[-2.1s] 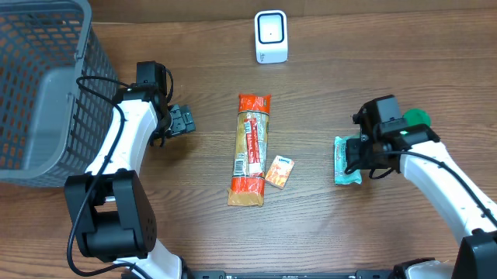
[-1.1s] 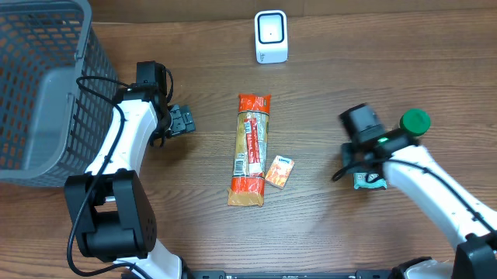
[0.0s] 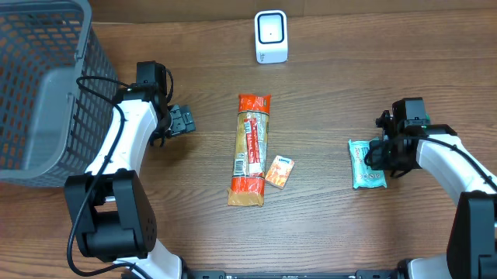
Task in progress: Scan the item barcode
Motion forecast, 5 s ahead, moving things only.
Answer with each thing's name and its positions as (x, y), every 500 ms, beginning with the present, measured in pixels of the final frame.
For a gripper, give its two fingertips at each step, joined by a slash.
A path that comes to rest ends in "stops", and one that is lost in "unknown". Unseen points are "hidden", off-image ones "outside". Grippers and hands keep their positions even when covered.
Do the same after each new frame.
teal wipes packet: (367, 164) (373, 152) (376, 147) (367, 158) (355, 161) (350, 164) (350, 164) (339, 163) (328, 162) stops
right gripper: (367, 155)/(370, 163) (370, 143)/(372, 151) (367, 138)/(371, 146) (352, 149)/(358, 157) (333, 154)/(338, 166) (324, 156)/(330, 173) (352, 150)/(370, 164) (351, 156)/(365, 169) (341, 159)/(347, 171) (344, 149)/(347, 158) (344, 151)/(345, 158)

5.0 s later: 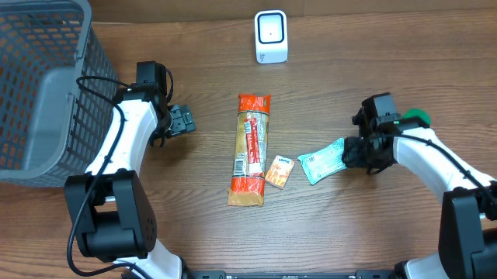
teal wipes packet: (326, 160) (321, 160) (326, 156) (333, 149) (335, 150) (331, 156) (324, 167) (324, 167) (322, 166) (326, 165) (322, 151)
right gripper: (344, 151)/(346, 158) (339, 154)/(341, 161) (344, 152)/(345, 159) (350, 148)/(351, 154) (351, 147)/(352, 153) (345, 151)/(347, 158) (336, 157)/(339, 164) (335, 160)/(338, 166) (335, 162)/(337, 168) (342, 160)/(343, 166) (338, 147)/(340, 153)

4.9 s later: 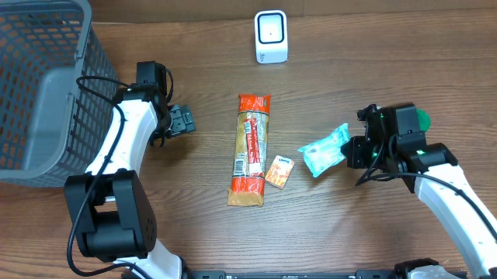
teal wipes packet: (326, 150) (304, 152) (307, 157) (305, 126) (296, 70) (285, 35) (275, 8) (267, 15) (270, 13) (277, 11) (279, 12)
right gripper: (342, 147)/(344, 153) (320, 146)/(322, 151) (323, 150)/(326, 155) (322, 117)/(324, 123) (311, 63)/(314, 68) (294, 33)/(298, 36) (278, 10)/(283, 11) (269, 16)/(273, 16) (272, 14)/(277, 14) (279, 13)/(284, 14) (280, 15)/(285, 16)

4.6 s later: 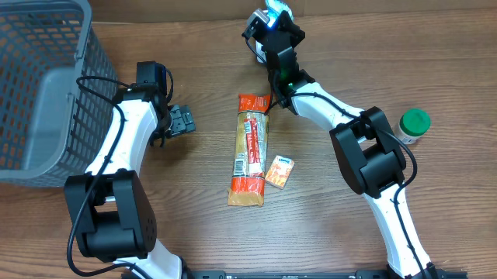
teal wipes packet: (279, 10) (279, 13) (288, 30) (328, 104) (352, 146) (349, 146) (349, 146) (349, 146) (372, 150) (381, 150) (381, 150)
right gripper: (281, 13)/(286, 14) (280, 16)/(285, 17) (288, 31)/(293, 32) (330, 97)/(336, 99) (354, 136)/(360, 137) (337, 127)/(365, 132) (330, 127)/(359, 135) (326, 134)/(353, 139) (349, 142)/(370, 144) (360, 144)/(381, 145) (313, 145)/(338, 148)

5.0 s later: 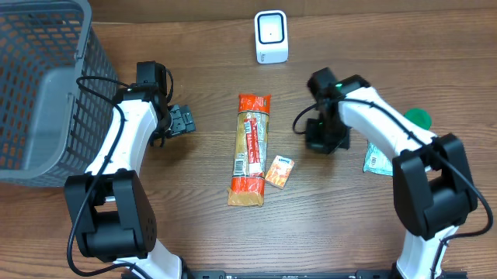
small orange tissue pack: (280, 171) (280, 171) (280, 171) (280, 172) (281, 174) (289, 179) (297, 179) stops
right gripper: (313, 145)/(338, 148) (301, 152)/(324, 157) (290, 158)/(311, 166) (280, 165)/(300, 175) (278, 173)/(299, 184) (287, 176)/(307, 186) (298, 172)/(317, 183) (304, 162)/(329, 174) (299, 164)/(326, 169) (293, 167)/(319, 172) (290, 170)/(314, 175)

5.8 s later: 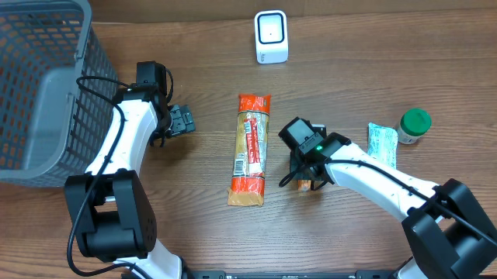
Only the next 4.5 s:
small orange tissue pack: (304, 175) hidden hidden (308, 150) (308, 150) (308, 150) (308, 150) (308, 150) (305, 150) (301, 150)
right gripper: (295, 169)/(315, 172) (298, 152)/(318, 155) (293, 150)/(322, 152) (299, 137)/(329, 147) (310, 139)/(327, 151) (321, 146)/(322, 159) (319, 148)/(320, 161) (317, 147)/(318, 160) (312, 147)/(313, 160) (307, 147)/(308, 160)

